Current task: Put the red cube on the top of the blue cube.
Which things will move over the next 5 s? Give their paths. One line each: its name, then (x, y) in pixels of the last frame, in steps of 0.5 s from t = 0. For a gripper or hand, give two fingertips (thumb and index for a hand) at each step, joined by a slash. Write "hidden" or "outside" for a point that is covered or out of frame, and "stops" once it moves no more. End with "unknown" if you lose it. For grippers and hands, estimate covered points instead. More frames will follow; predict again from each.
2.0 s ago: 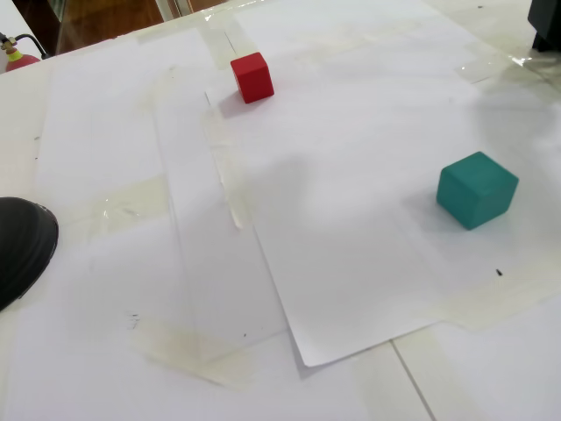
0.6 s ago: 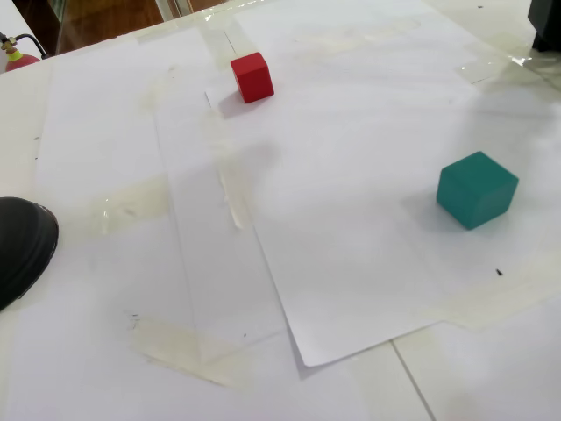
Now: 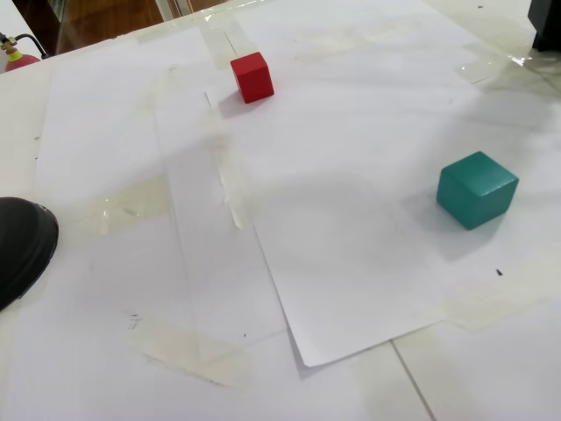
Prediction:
black robot gripper: outside (245, 3)/(250, 13) (244, 11)/(248, 23) (238, 17)/(249, 39) (231, 24)/(243, 48) (234, 31)/(247, 56) (238, 42)/(252, 68) (244, 63)/(261, 91) (243, 69)/(261, 100) (246, 71)/(264, 102) (248, 74)/(264, 103)
human hand: outside (559, 167)/(559, 210) (559, 180)/(559, 224) (557, 232)/(559, 263) (531, 230)/(557, 259) (521, 264)/(553, 293) (509, 306)/(547, 334) (487, 361)/(529, 389) (464, 355)/(509, 388) (476, 364)/(517, 395) (511, 366)/(539, 397)

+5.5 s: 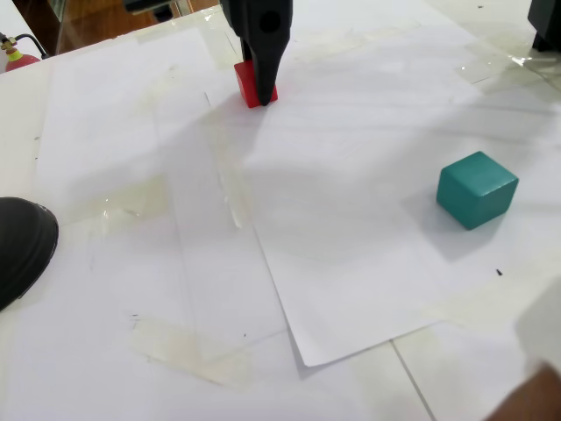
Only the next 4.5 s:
red cube: (256, 82) (300, 55) (344, 27) (387, 0) (451, 15) (510, 32) (544, 54) (541, 77) (517, 122) (486, 139)
black robot gripper: (250, 76)/(265, 104) (291, 51)/(313, 70) (332, 25)/(361, 36) (373, 0)/(409, 2) (434, 6)/(479, 31) (490, 15)/(540, 58) (515, 38)/(559, 82) (510, 63)/(559, 107) (484, 107)/(540, 154) (454, 122)/(507, 170)

